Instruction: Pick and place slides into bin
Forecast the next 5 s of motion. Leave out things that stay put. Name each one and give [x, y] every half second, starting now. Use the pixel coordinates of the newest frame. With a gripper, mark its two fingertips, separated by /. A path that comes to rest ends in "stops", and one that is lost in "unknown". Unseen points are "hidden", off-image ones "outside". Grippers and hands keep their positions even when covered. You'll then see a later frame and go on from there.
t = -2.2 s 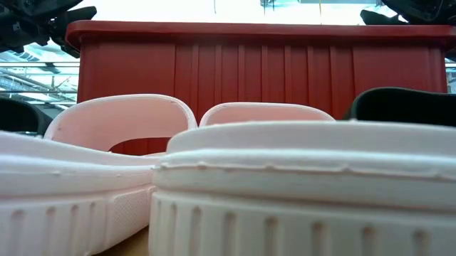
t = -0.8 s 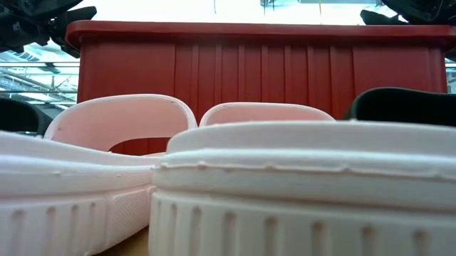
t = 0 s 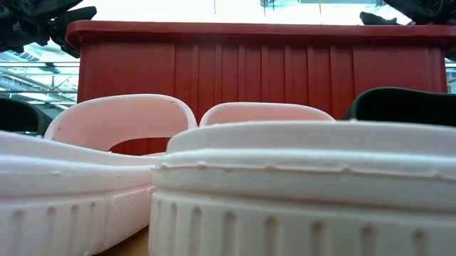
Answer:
left gripper: [95, 10]/[80, 57] [97, 10]/[81, 60] [81, 0]/[75, 43] [72, 0]/[74, 37] [69, 0]/[75, 32] [66, 0]/[74, 24] [65, 0]/[72, 21] [65, 0]/[71, 20] [66, 0]/[73, 21] [66, 0]/[73, 24] [67, 0]/[74, 26]
right gripper: [361, 14]/[420, 61] [359, 13]/[419, 60] [368, 0]/[403, 43] [403, 0]/[390, 20] outside outside outside outside outside outside outside

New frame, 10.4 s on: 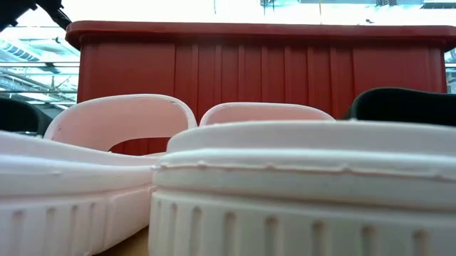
left gripper: [70, 0]/[74, 32] [80, 0]/[73, 42] [71, 0]/[72, 28] [63, 0]/[71, 14] [57, 0]/[71, 5] stops
right gripper: outside outside outside outside [303, 57]/[313, 59] [312, 87]/[322, 89] [317, 101]/[327, 103] [320, 114]/[331, 115] [321, 124]/[333, 126] [316, 131]/[329, 132] [307, 129]/[321, 131]

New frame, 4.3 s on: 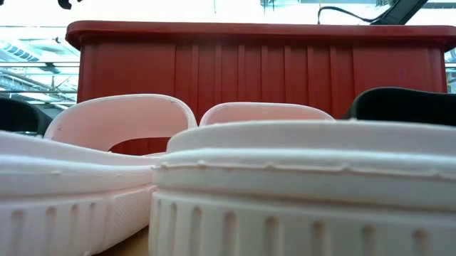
red plastic bin: [261, 101] [261, 101] [252, 101] [243, 101] stops
right gripper: [318, 131]/[331, 132] [311, 131]/[325, 132] [300, 126]/[315, 128] [289, 122]/[304, 123] [281, 125]/[299, 127] [275, 130]/[294, 132] [267, 131]/[302, 133] [260, 130]/[310, 132] [259, 120]/[312, 122] [260, 96]/[315, 98] [265, 63]/[322, 66]

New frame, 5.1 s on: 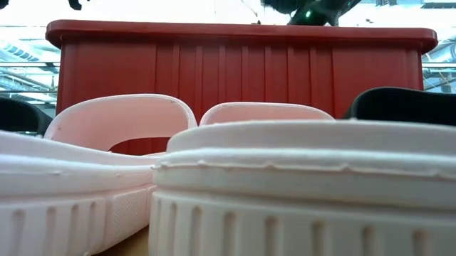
pink slide: [308, 186] [308, 186] [308, 186] [308, 186] [308, 186] [308, 186] [308, 186] [308, 186] [311, 185] [323, 184] [331, 180]
right gripper: [271, 50]/[328, 53] [242, 30]/[292, 34] outside outside outside outside outside outside outside [353, 122]/[390, 133] [364, 117]/[376, 124]

